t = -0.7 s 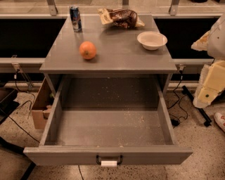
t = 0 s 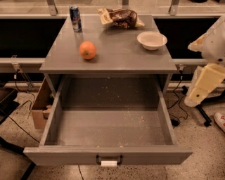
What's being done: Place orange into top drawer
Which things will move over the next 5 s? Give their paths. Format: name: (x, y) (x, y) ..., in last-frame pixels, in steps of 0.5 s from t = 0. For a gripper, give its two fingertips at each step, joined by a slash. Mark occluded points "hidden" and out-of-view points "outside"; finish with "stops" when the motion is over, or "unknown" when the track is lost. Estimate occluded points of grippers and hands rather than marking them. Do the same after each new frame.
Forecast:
robot gripper with yellow fingers: (188, 103)/(189, 47) (164, 92)/(171, 44) (139, 81)/(154, 40) (123, 73)/(142, 36) (121, 72)/(140, 35) (114, 70)/(132, 35) (98, 66)/(115, 33) (86, 64)/(102, 33) (80, 63)/(95, 34) (77, 58)/(87, 41) (77, 56)/(83, 44)

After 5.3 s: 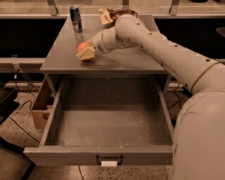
orange: (86, 51) (88, 49) (95, 50) (102, 62) (105, 89) (109, 116) (110, 125) (111, 125) (111, 125) (115, 131) (116, 130)
robot gripper with yellow fingers: (78, 56)/(84, 44) (80, 54)/(87, 41) (85, 55)/(94, 41) (90, 67)/(101, 52) (94, 94)/(104, 80) (99, 120)/(106, 108) (101, 130)/(108, 118) (101, 130)/(108, 118) (102, 129)/(109, 118) (98, 134)/(116, 111) (97, 131)/(118, 103)

